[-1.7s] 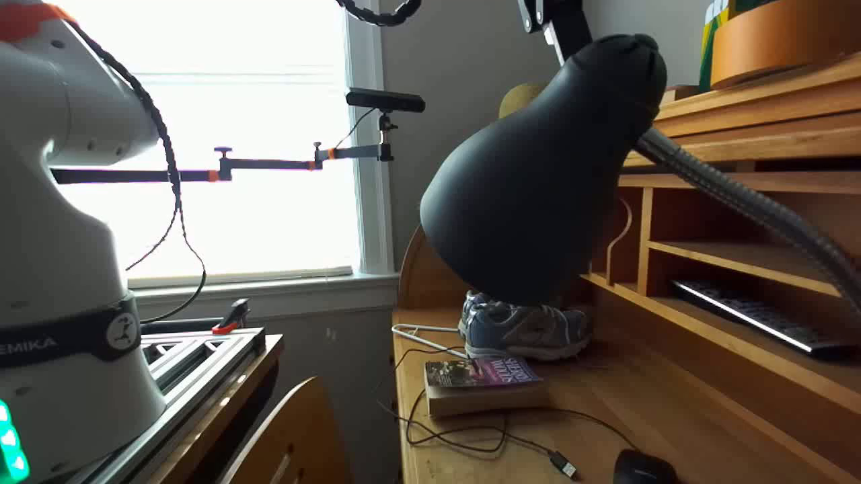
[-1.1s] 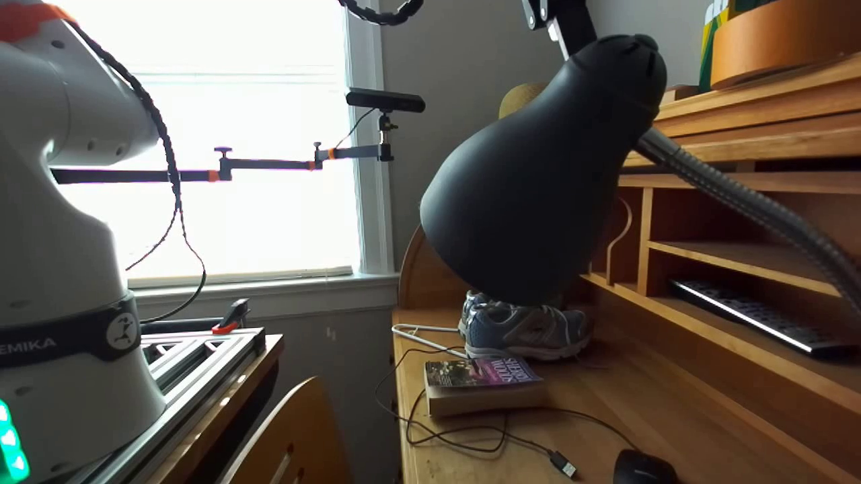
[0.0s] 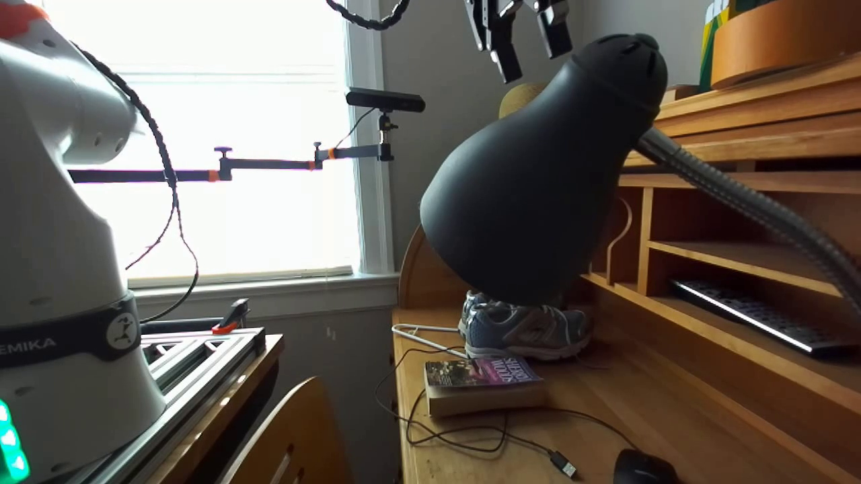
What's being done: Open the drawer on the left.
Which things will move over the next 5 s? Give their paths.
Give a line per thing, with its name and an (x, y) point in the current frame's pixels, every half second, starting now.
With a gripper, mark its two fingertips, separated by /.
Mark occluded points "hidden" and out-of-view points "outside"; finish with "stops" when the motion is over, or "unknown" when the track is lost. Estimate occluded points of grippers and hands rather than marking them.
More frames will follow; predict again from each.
gripper: (564, 57)/(517, 82) (504, 124)/(473, 130) (501, 165)/(479, 162) (497, 190)/(477, 183) (497, 189)/(477, 183) (504, 195)/(482, 189) (521, 203)/(501, 196) (531, 222)/(513, 212) (543, 232)/(525, 222) (541, 238)/(525, 229) (541, 240)/(526, 231)

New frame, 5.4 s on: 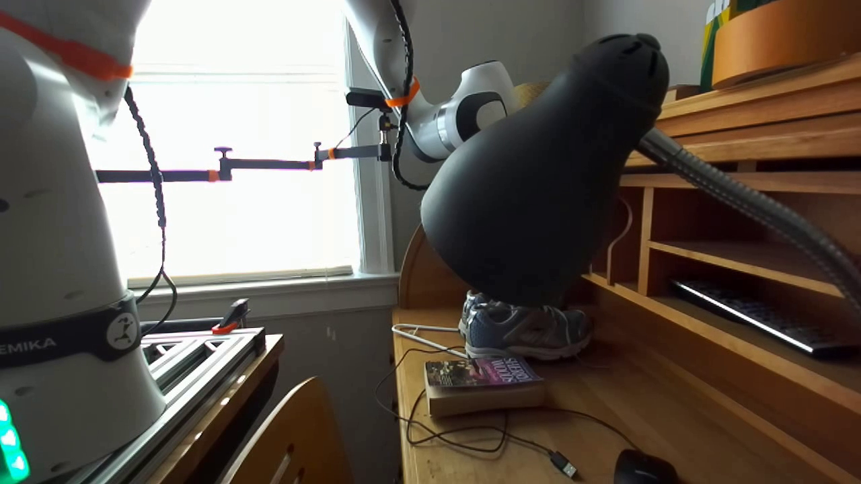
gripper: (543, 240)/(530, 233) (546, 243)/(533, 236) (551, 249)/(542, 245) (550, 248)/(544, 245) (549, 248)/(543, 245) (547, 248)/(541, 246) (531, 249)/(526, 247) (518, 250)/(513, 247) stops

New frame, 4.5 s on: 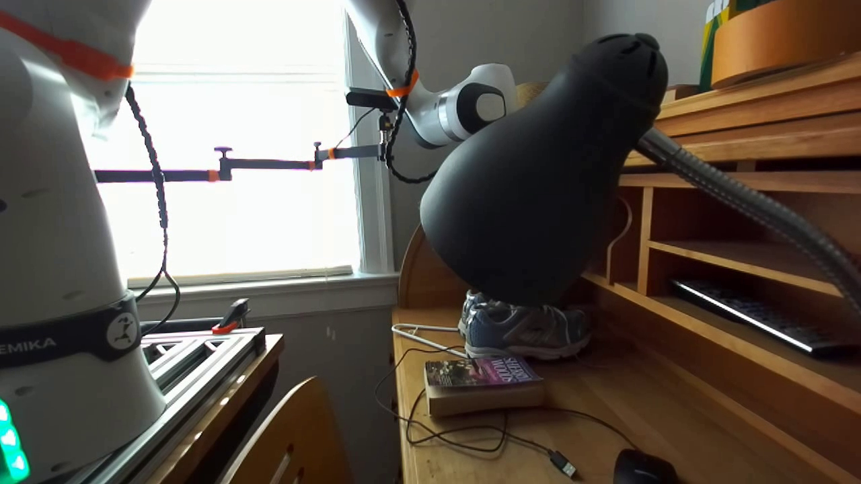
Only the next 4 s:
gripper: (515, 249)/(510, 247) (515, 250)/(509, 248) (515, 250)/(509, 247) (512, 248)/(506, 246) (501, 255)/(493, 252) (493, 250)/(472, 242) (508, 213)/(485, 207) (528, 166)/(505, 162) (512, 131)/(485, 130)

